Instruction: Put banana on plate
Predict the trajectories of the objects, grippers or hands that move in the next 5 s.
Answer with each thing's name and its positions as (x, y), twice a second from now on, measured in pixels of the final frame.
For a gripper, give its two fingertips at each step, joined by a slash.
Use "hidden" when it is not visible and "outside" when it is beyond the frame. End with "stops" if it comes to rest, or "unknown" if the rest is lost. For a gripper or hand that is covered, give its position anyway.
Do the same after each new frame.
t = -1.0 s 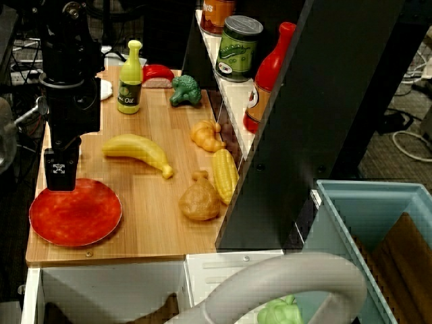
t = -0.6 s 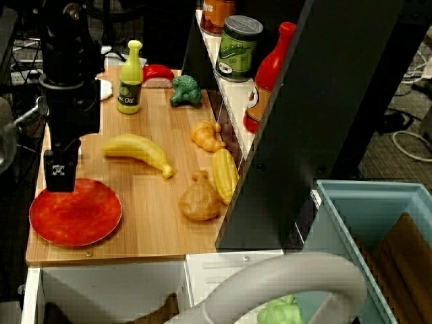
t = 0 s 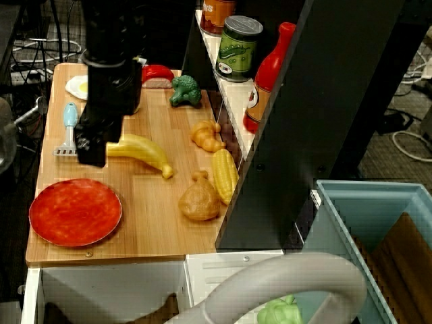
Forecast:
yellow banana: (139, 151) (139, 151) (140, 152) (140, 150) (140, 146) (140, 142) (89, 141) (47, 156) (41, 169) (63, 182) (69, 193)
black robot gripper: (92, 165)/(111, 140) (115, 153)/(130, 132) (125, 158)/(137, 136) (129, 158)/(139, 137) (129, 155)/(138, 135) (129, 152)/(137, 134) (78, 154)/(88, 135) (33, 171)/(47, 149) (26, 185)/(40, 162) (49, 198)/(59, 174) (54, 203)/(63, 180)

